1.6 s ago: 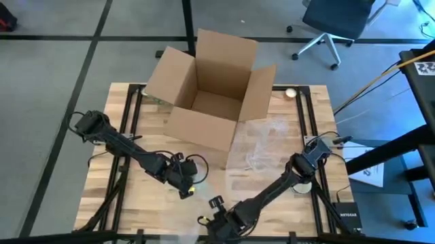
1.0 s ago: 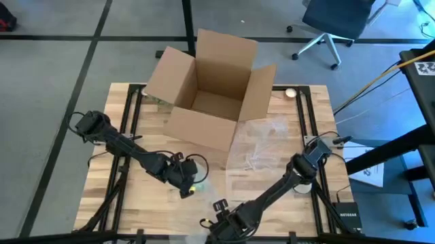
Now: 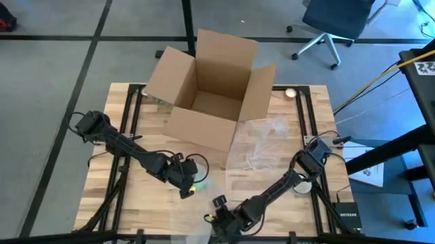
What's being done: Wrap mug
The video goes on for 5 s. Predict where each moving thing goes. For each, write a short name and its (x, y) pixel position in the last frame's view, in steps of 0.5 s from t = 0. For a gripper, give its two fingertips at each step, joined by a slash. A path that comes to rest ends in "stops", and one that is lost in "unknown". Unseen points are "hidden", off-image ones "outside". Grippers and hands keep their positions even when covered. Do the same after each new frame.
pale green mug: (198, 182) (198, 182) (198, 182) (198, 182) (198, 182) (197, 182) (194, 182) (191, 182) (190, 182) stops
left gripper: (192, 184)/(194, 179) (192, 184)/(194, 179) (192, 184)/(194, 179) (192, 184)/(194, 179) (192, 184)/(194, 179) (191, 186)/(193, 180) (188, 186)/(191, 179) (185, 184)/(188, 178) (183, 184)/(186, 178) stops
right gripper: (210, 237)/(208, 230) (217, 239)/(215, 233) (228, 242)/(226, 237) (234, 240)/(232, 232) (215, 213)/(211, 204) (201, 197)/(200, 189) (193, 190)/(193, 183) (191, 188)/(191, 182) (192, 188)/(192, 181) (195, 187)/(194, 177) (192, 186)/(191, 175)

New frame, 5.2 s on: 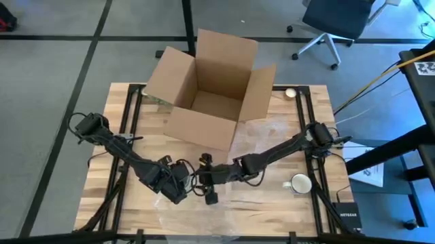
left gripper: (181, 184)/(184, 178) (179, 185)/(182, 177) (182, 182)/(186, 174) (182, 183)/(185, 176) (181, 185)/(184, 178) (179, 185)/(183, 178) (182, 185)/(186, 178) (182, 185)/(185, 179) (181, 186)/(184, 179) (178, 184)/(181, 177) (172, 183)/(175, 175)
right gripper: (191, 185)/(190, 174) (185, 184)/(184, 178) (186, 184)/(185, 178) (186, 184)/(185, 178) (186, 184)/(185, 178) (188, 185)/(186, 176) (188, 185)/(186, 177) (187, 187)/(186, 179) (186, 189)/(185, 182) stops

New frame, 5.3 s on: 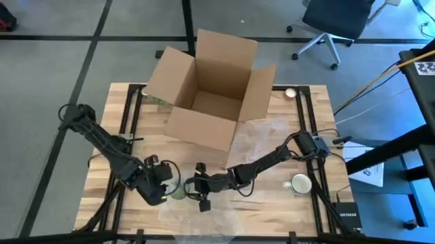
left gripper: (167, 184)/(169, 176) (176, 189)/(179, 182) (181, 188)/(184, 182) (180, 186)/(183, 180) (176, 184)/(178, 177) (176, 185)/(178, 179) (179, 186)/(182, 180) (176, 184)/(179, 178) (173, 183)/(176, 177) stops
right gripper: (186, 189)/(186, 183) (186, 190)/(186, 184) (187, 190)/(186, 184) (187, 190)/(186, 183) (186, 189)/(186, 183) (186, 189)/(186, 183) (186, 189)/(186, 183) (185, 187)/(185, 181) (194, 197)/(193, 190) (210, 215)/(208, 207) (225, 232)/(223, 223)

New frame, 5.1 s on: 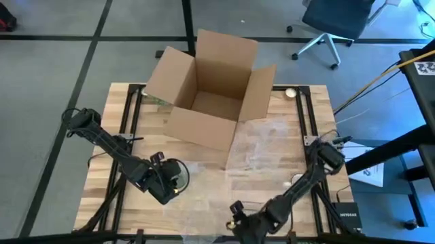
pale green mug: (178, 181) (178, 181) (179, 181) (179, 181) (175, 179) (174, 179) (175, 181) (176, 181) (177, 182) (180, 183) (187, 184)
clear bubble wrap sheet: (195, 204) (195, 203) (195, 203) (193, 201) (178, 192) (174, 188) (176, 187) (178, 186) (181, 185) (183, 186) (188, 187)
left gripper: (173, 182)/(176, 176) (174, 182)/(177, 176) (174, 182)/(177, 176) (174, 182)/(177, 176) (170, 177)/(171, 171) (170, 177)/(172, 171) (173, 180)/(175, 175) (174, 181)/(176, 176) (175, 182)/(177, 176) (179, 182)/(179, 174) (182, 185)/(180, 174)
right gripper: (228, 236)/(226, 226) (225, 233)/(223, 226) (222, 230)/(220, 225) (203, 210)/(202, 206) (180, 184)/(179, 180) (171, 175)/(170, 171) (172, 177)/(172, 171) (179, 179)/(177, 171) (180, 191)/(177, 183) (176, 193)/(174, 188) (182, 193)/(180, 188)

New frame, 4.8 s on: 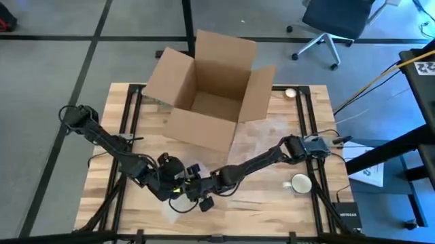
pale green mug: (182, 183) (194, 184) (198, 185) (197, 185) (196, 186) (196, 186) (196, 187) (196, 188) stops
clear bubble wrap sheet: (185, 186) (193, 187) (196, 188) (193, 188) (192, 189) (191, 190) stops
left gripper: (184, 182)/(181, 171) (180, 190)/(177, 179) (174, 195)/(172, 185) (167, 198)/(166, 188) (169, 197)/(169, 187) (178, 192)/(177, 183) (187, 188)/(185, 180) (190, 186)/(188, 178) (190, 186)/(187, 178) (191, 187)/(188, 178) (188, 189)/(186, 180)
right gripper: (177, 193)/(175, 188) (190, 192)/(187, 187) (193, 192)/(191, 187) (190, 191)/(187, 186) (188, 188)/(186, 183) (189, 186)/(187, 181) (189, 184)/(187, 178) (192, 185)/(190, 178) (197, 188)/(194, 179) (196, 189)/(194, 181) (195, 190)/(193, 184)

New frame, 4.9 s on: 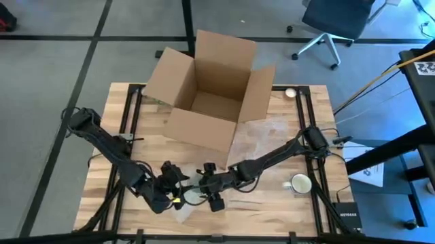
clear bubble wrap sheet: (190, 192) (188, 192) (193, 189) (195, 187) (195, 186) (195, 187) (196, 188) (198, 189) stops
left gripper: (192, 187)/(190, 178) (172, 198)/(169, 190) (188, 190)/(186, 181) (198, 186)/(195, 177) (198, 188)/(195, 180) (199, 190)/(195, 181) (201, 192)/(196, 182) (198, 190)/(194, 180) (193, 183)/(190, 175) (199, 186)/(197, 176) (200, 186)/(198, 176)

